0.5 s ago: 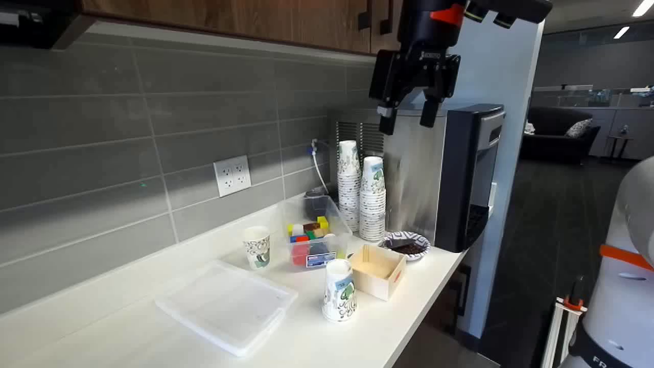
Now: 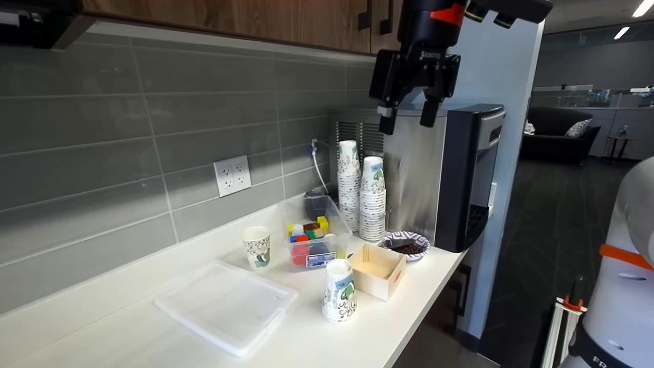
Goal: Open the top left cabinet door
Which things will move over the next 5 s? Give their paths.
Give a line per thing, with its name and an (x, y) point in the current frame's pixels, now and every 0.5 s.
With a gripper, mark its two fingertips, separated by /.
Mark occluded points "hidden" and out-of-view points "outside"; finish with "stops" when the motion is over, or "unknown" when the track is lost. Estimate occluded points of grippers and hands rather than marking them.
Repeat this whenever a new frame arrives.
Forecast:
dark wooden cabinet door: (253, 18) (253, 18) (253, 18) (253, 18) (253, 18) (253, 18) (253, 18) (253, 18) (255, 18) (264, 18) (274, 17)
black robot gripper: (386, 133)/(426, 126) (393, 84)/(428, 81) (401, 35)/(430, 36) outside outside outside outside outside outside outside outside

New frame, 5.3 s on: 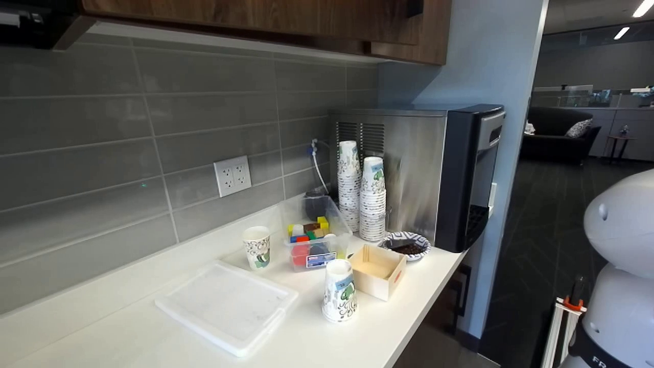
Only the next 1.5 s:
dark wooden cabinet door: (279, 16) (269, 17) (261, 18) (253, 18)

